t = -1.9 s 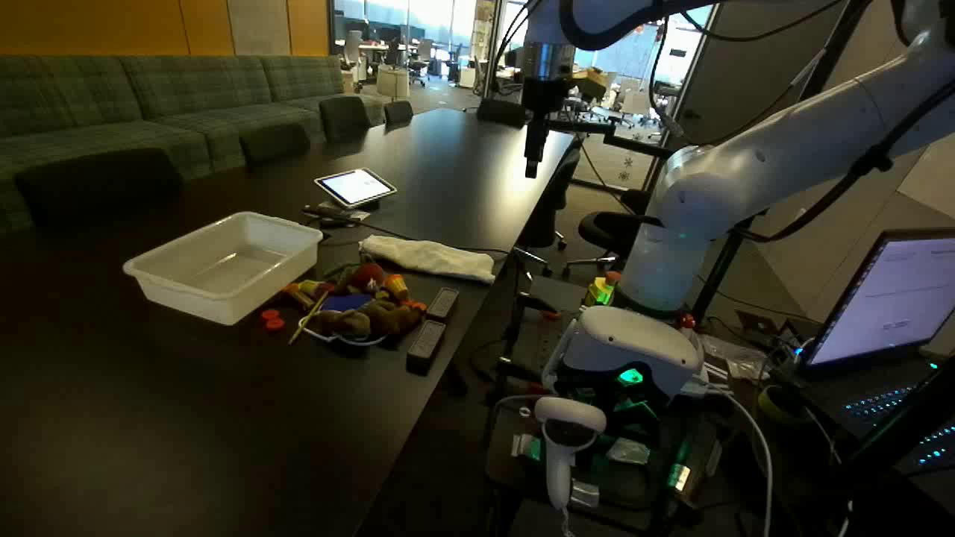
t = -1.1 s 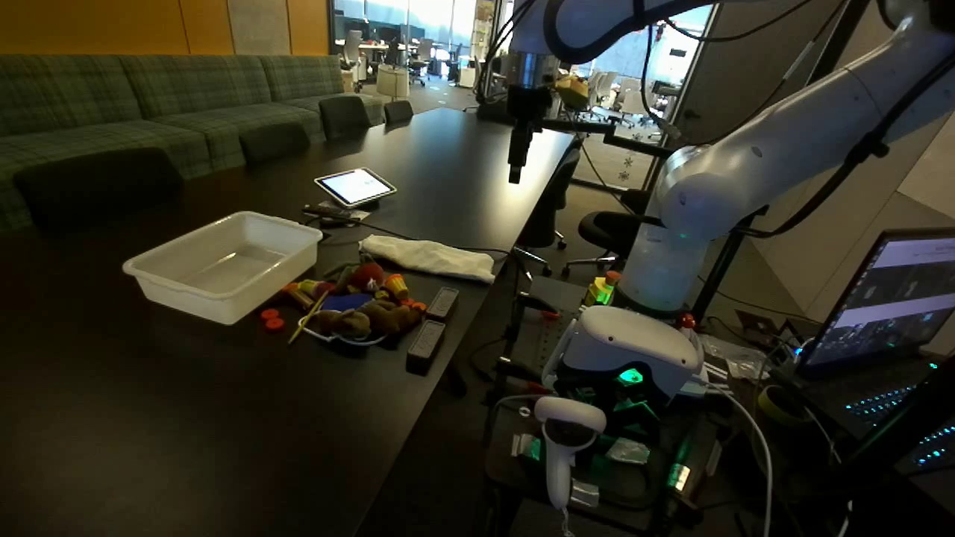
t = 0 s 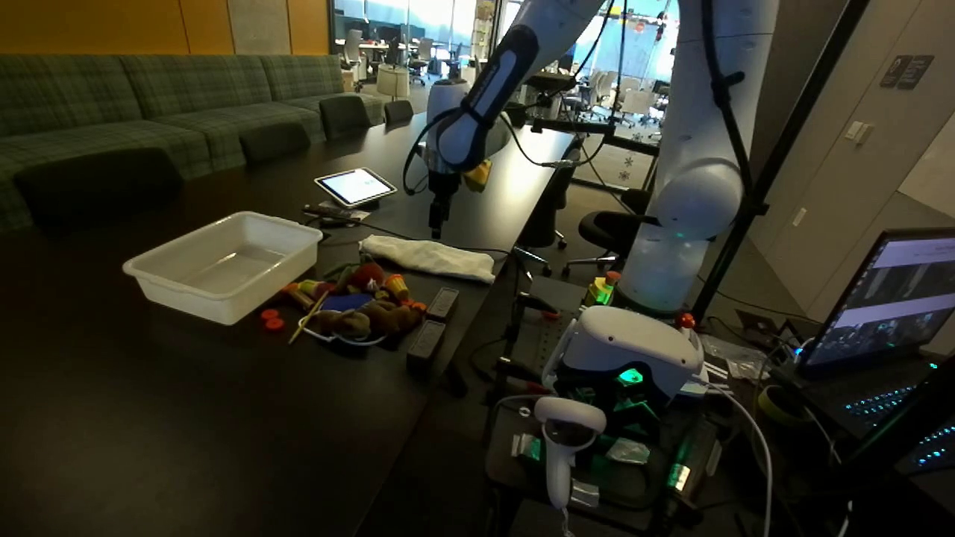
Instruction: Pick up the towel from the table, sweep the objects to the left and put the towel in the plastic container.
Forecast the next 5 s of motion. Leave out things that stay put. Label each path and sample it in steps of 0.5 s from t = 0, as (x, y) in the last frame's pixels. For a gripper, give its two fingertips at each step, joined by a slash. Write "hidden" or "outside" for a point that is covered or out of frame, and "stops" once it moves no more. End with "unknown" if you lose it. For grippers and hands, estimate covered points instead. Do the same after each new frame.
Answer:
white towel: (428, 258) (428, 258) (428, 258) (428, 258) (432, 255) (437, 252) (456, 239) (480, 219) (499, 225) (500, 245) (492, 262)
gripper: (443, 219)/(437, 237) (440, 241)/(432, 258) (441, 251)/(431, 266) (443, 257)/(432, 271) (442, 257)/(434, 268) (444, 251)/(442, 255) (466, 222)/(465, 225) (490, 192)/(490, 194) (505, 199)/(506, 201) (507, 221)/(510, 223) (491, 249)/(495, 251)

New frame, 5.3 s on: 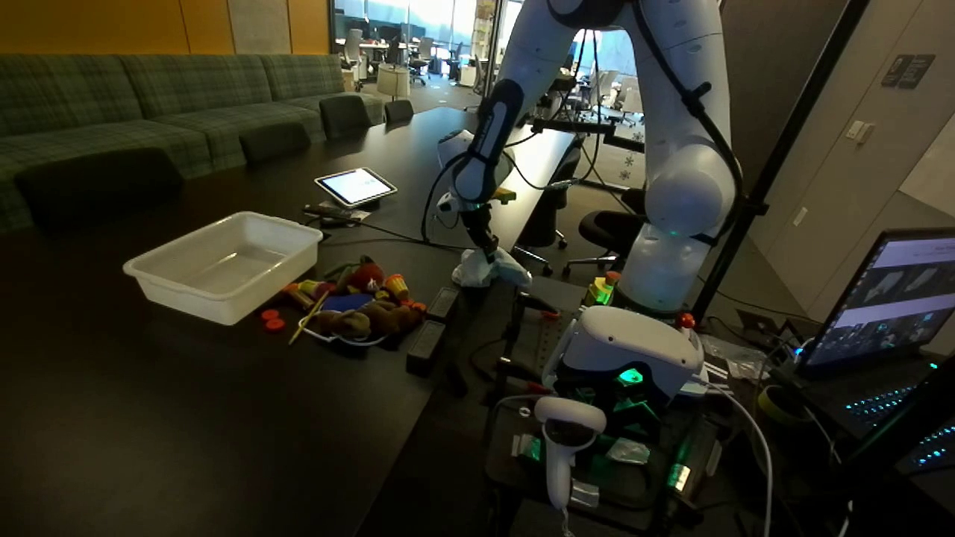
white towel: (488, 268) (484, 284) (481, 306) (475, 330) (465, 355) (445, 387) (425, 422) (414, 399) (420, 323) (439, 231) (442, 246)
dark grey eraser block: (425, 348) (425, 348) (423, 354) (416, 366) (410, 375) (389, 390) (375, 392) stops
dark grey eraser block: (443, 306) (443, 306) (438, 314) (426, 329) (415, 339) hidden hidden (407, 355) stops
gripper: (488, 259)/(492, 261) (488, 280)/(494, 281) (485, 307)/(491, 309) (468, 338)/(474, 342) (442, 364)/(445, 370) (412, 397)/(415, 405) (388, 420)/(391, 429) (393, 376)/(396, 382) (423, 280)/(426, 283) (444, 195)/(445, 198) (441, 198)/(439, 202)

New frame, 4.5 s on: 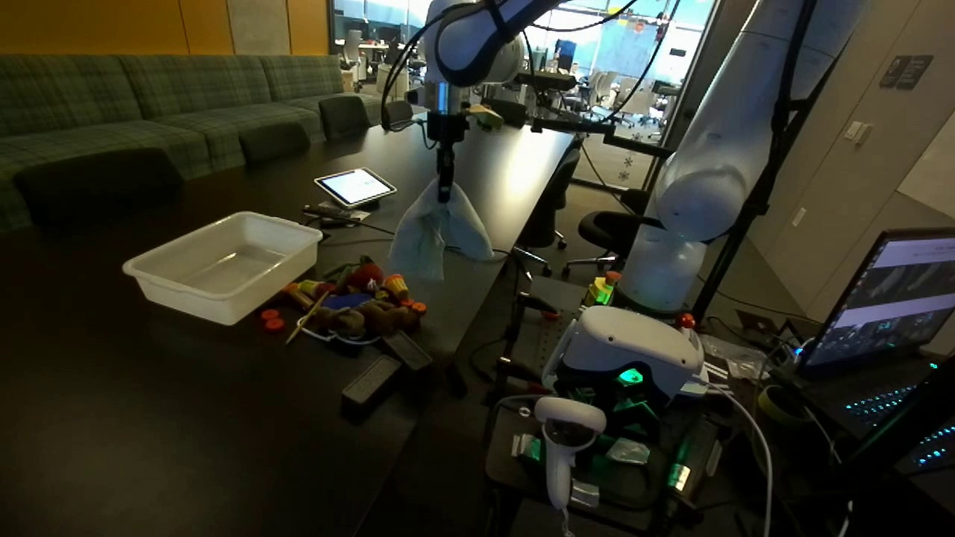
white towel: (439, 230) (442, 245) (445, 260) (453, 274) (451, 287) (446, 313) (437, 350) (416, 391) (396, 432) (394, 387) (397, 310)
dark grey eraser block: (372, 386) (372, 386) (372, 386) (372, 386) (372, 386) (370, 388) (354, 396) (318, 414) (283, 431) (273, 436) (273, 436)
dark grey eraser block: (407, 355) (407, 355) (407, 355) (407, 355) (407, 355) (407, 357) (394, 372) (366, 403) (337, 433) (330, 442) (330, 442)
brown plush animal: (366, 319) (366, 319) (366, 319) (366, 319) (366, 319) (358, 322) (351, 325) hidden hidden hidden (343, 342)
orange disc: (418, 307) (418, 307) (418, 307) (418, 307) (418, 307) hidden hidden hidden hidden hidden (378, 364)
gripper: (444, 198)/(444, 202) (441, 195)/(439, 199) (451, 241)/(450, 245) (455, 275)/(455, 280) (445, 293)/(446, 298) (433, 320)/(434, 326) (417, 362)/(417, 370) (390, 402)/(388, 411) (367, 432)/(363, 442) (374, 379)/(372, 386) (397, 284)/(395, 287)

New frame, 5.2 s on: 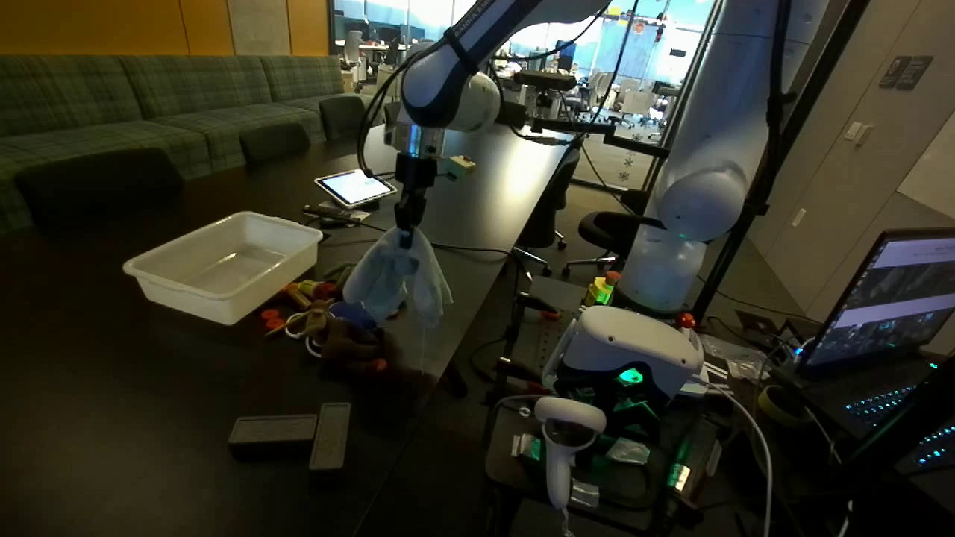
white towel: (398, 279) (414, 221) (417, 219) (414, 245) (414, 267) (418, 280) (407, 302) (386, 338) (361, 384) (339, 414) (335, 364)
dark grey eraser block: (273, 436) (273, 436) (273, 436) (273, 436) (273, 436) (273, 436) (273, 436) (267, 440) (253, 451) (242, 459) (242, 459)
dark grey eraser block: (330, 442) (330, 442) (330, 442) (330, 442) (330, 442) (330, 442) (330, 442) (322, 454) (307, 482) (294, 505) (293, 507)
brown plush animal: (343, 342) (343, 342) (343, 342) (343, 342) (343, 342) (343, 342) (340, 343) (320, 353) (282, 373) (252, 388) (252, 388)
blue pouch with white cord: (354, 315) (354, 315) (354, 315) (354, 315) (354, 315) (354, 315) (347, 316) (340, 318) hidden hidden (297, 365)
yellow and orange toy mallet: hidden (392, 288) (392, 288) (392, 288) (392, 288) (389, 291) hidden hidden hidden hidden (340, 318)
orange disc: (378, 364) (378, 364) (378, 364) (378, 364) (378, 364) (378, 364) (378, 364) (378, 364) hidden hidden (310, 459)
gripper: (408, 246)/(405, 248) (428, 175)/(424, 177) (409, 198)/(405, 201) (409, 242)/(406, 247) (423, 265)/(421, 270) (418, 279)/(417, 284) (405, 302)/(403, 308) (376, 341)/(373, 348) (341, 394)/(338, 403) (311, 420)/(307, 429) (312, 333)/(307, 340)

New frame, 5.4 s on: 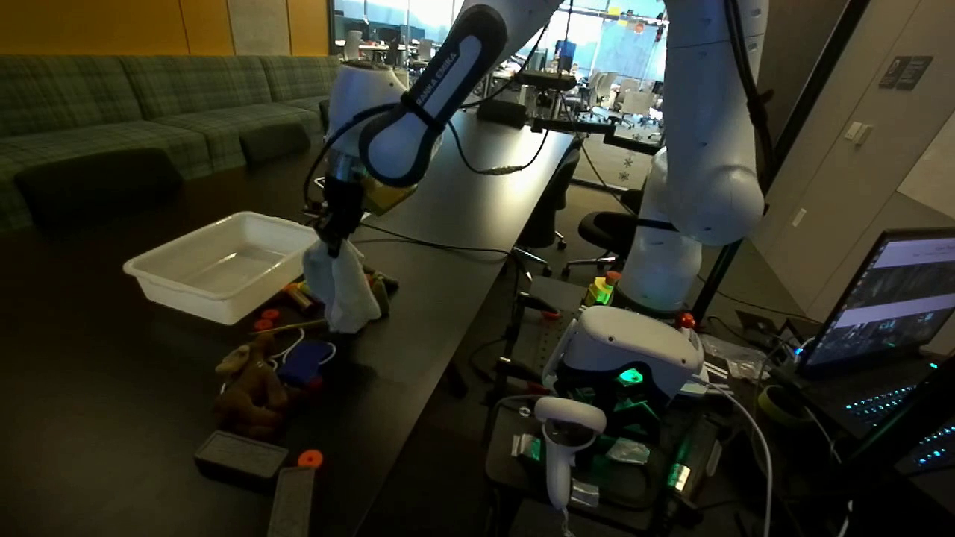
white towel: (342, 285) (378, 209) (379, 209) (379, 232) (379, 255) (384, 265) (389, 274) (392, 284) (357, 315) (316, 386) (291, 448)
brown plush animal: (252, 388) (252, 388) (252, 388) (252, 388) (252, 388) (252, 388) (252, 388) (252, 388) (248, 388) (144, 470) (109, 484)
blue pouch with white cord: (303, 362) (303, 362) (303, 362) (303, 362) (303, 362) (303, 362) (303, 362) (303, 363) (298, 367) (219, 444) (185, 477)
green and red plush toy: (370, 292) (370, 292) (370, 292) (370, 292) (370, 292) (369, 294) (368, 296) (364, 300) (321, 321) (269, 374) (235, 406)
yellow and orange toy mallet: (337, 318) (337, 318) (337, 318) (337, 318) (337, 318) (337, 318) (337, 319) (335, 320) (304, 339) (260, 400) (238, 435)
orange disc: (310, 459) (310, 459) (310, 459) (310, 459) (310, 459) (310, 459) (310, 459) (310, 459) (310, 459) (310, 459) (314, 481)
gripper: (337, 253)/(331, 257) (377, 177)/(372, 179) (375, 183)/(370, 186) (368, 227)/(364, 231) (389, 251)/(387, 255) (401, 254)/(399, 259) (411, 265)/(410, 270) (398, 286)/(397, 291) (361, 316)/(360, 323) (322, 378)/(320, 387) (295, 449)/(293, 461)

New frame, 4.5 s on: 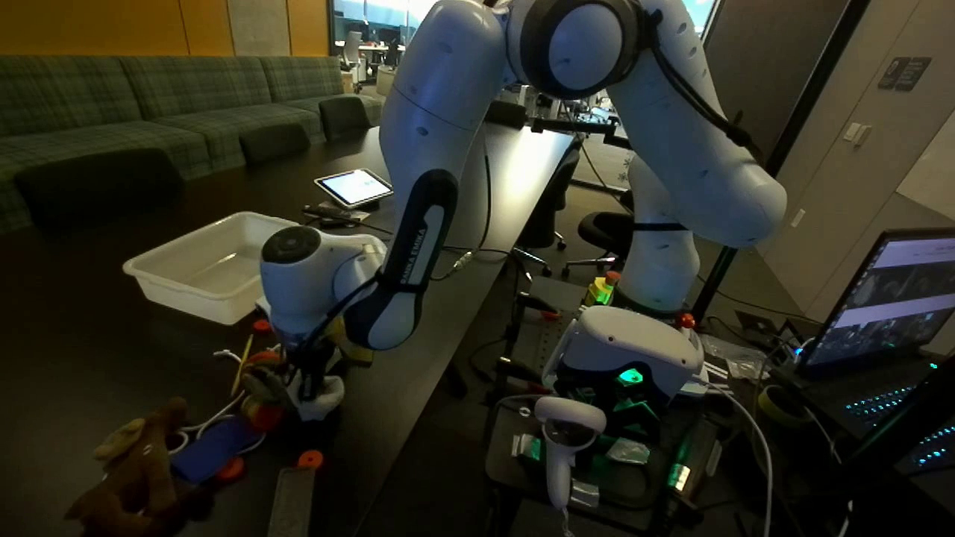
white towel: (313, 391) (289, 452) (292, 436) (325, 347) (354, 275) (377, 221) (369, 229) (370, 242) (369, 248) (365, 252) (356, 255)
dark grey eraser block: (293, 507) (291, 523) stops
brown plush animal: (137, 476) (107, 485) (93, 489) stops
blue pouch with white cord: (213, 449) (183, 478) (169, 495) stops
green and red plush toy: (266, 377) (233, 408) (215, 420) stops
yellow and orange toy mallet: (257, 404) (236, 437) (231, 451) stops
orange disc: (310, 459) (314, 483) (316, 494) stops
gripper: (319, 384)/(318, 393) (294, 451)/(292, 462) (277, 407)/(274, 418) (313, 313)/(311, 321) (359, 225)/(356, 229) (379, 184)/(375, 189) (364, 201)/(360, 205) (366, 221)/(362, 225) (356, 238)/(352, 242) (347, 247)/(343, 250) (330, 253)/(326, 257)

